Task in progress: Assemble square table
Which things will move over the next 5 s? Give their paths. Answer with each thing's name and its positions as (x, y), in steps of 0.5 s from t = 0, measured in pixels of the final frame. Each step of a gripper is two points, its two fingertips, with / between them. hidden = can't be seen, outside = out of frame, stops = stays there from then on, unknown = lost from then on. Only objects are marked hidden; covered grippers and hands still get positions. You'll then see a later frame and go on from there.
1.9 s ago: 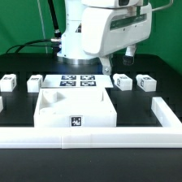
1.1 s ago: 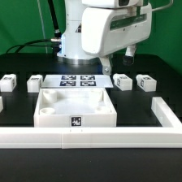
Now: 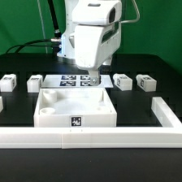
white square tabletop: (75, 108) (75, 108) (75, 108) (75, 108) (75, 108) (75, 108) (76, 107) (77, 107) (90, 109) (110, 113) (125, 115)
gripper: (96, 84)/(104, 74) (88, 85)/(89, 76) (87, 86)/(84, 77) (78, 90)/(76, 79) (79, 96)/(76, 85) (78, 96)/(76, 87) (77, 92)/(77, 91) (77, 92)/(77, 91) (92, 93)/(92, 92) (110, 96)/(110, 95) (123, 99)/(122, 98)

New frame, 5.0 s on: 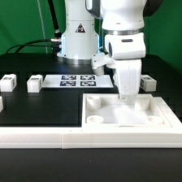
gripper: (123, 99)/(122, 98) (123, 102)/(121, 95) (123, 104)/(119, 93) (123, 80)/(126, 73) (121, 77)/(128, 70) (120, 75)/(138, 70) (122, 74)/(145, 71) (134, 75)/(157, 71) (133, 75)/(155, 72) (136, 73)/(157, 70) (136, 72)/(157, 69)

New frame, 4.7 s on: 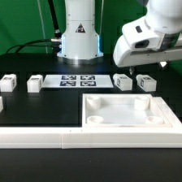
white table leg with tags: (146, 83) (146, 83) (146, 83) (146, 83) (147, 83) (147, 83) (147, 77) (146, 66) (147, 65) (149, 64) (150, 62)
gripper: (135, 73)/(157, 70) (138, 74)/(159, 71) (136, 78)/(157, 75) (136, 80)/(157, 78) (136, 82)/(156, 79) (141, 81)/(150, 80) (141, 81)/(150, 80) (138, 64)/(148, 62) (138, 66)/(148, 64) (142, 62)/(152, 60) (141, 67)/(152, 65)

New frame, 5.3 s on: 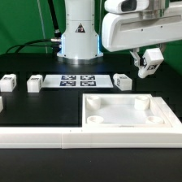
white table leg with tags: (151, 62) (151, 61) (150, 63) (154, 71) (162, 83) (160, 87) (160, 95) (160, 99) (159, 101) (158, 101) (157, 102)
gripper: (142, 65)/(153, 63) (141, 65)/(153, 64) (140, 67)/(152, 65) (145, 72)/(157, 70) (153, 88)/(165, 85) (148, 89)/(161, 87) (149, 97)/(161, 95) (150, 102)/(162, 99) (148, 107)/(160, 104) (147, 107)/(160, 105) (139, 109)/(166, 104)

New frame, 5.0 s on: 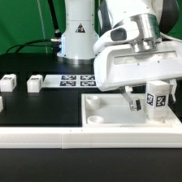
gripper: (139, 109)/(166, 104) (141, 94)/(170, 89) (144, 91)/(172, 86) (148, 91)/(177, 84) (141, 91)/(170, 82) (142, 93)/(171, 84) (148, 92)/(178, 83) (146, 95)/(168, 89) (150, 94)/(163, 91) (148, 94)/(163, 92) (147, 93)/(163, 94)

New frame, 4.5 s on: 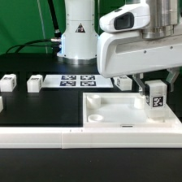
gripper: (148, 94)/(163, 92) (147, 93)/(163, 94) (151, 92)/(165, 95) (149, 92)/(168, 96) (144, 93)/(180, 95) (144, 96)/(177, 92) (150, 97)/(171, 91) (154, 96)/(165, 93) (149, 96)/(165, 94) (148, 95)/(164, 96) (151, 94)/(164, 97)

